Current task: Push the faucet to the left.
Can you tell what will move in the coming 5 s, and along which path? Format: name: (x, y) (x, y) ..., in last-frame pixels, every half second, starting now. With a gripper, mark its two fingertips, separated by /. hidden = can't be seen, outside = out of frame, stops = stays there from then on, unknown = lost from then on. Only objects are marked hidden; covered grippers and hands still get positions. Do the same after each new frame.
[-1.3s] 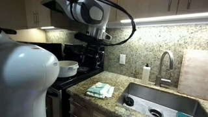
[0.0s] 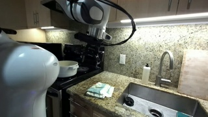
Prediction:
gripper: (95, 67)/(83, 62) (104, 63)/(92, 59) (125, 58)/(112, 55) (150, 47)/(134, 45) (153, 47)/(137, 44) (168, 39)/(150, 37) (188, 51)/(167, 47) (194, 54)/(171, 50) (189, 58)/(168, 51) (184, 63)/(167, 52) (186, 81)/(171, 69)

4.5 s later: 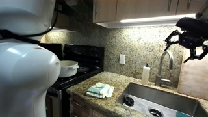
curved steel faucet spout: (166, 62) (166, 62) (166, 62) (166, 62) (166, 62) (166, 62) (165, 62) (160, 62) (156, 61) stops
gripper: (184, 62)/(166, 52) (186, 80)/(171, 68) (174, 75)/(162, 66) (176, 75)/(163, 66) (180, 74)/(167, 67) (180, 70)/(167, 65) (176, 68)/(164, 65) (164, 64)/(153, 62) (151, 63)/(141, 61) (148, 62)/(138, 61) (153, 65)/(142, 63)

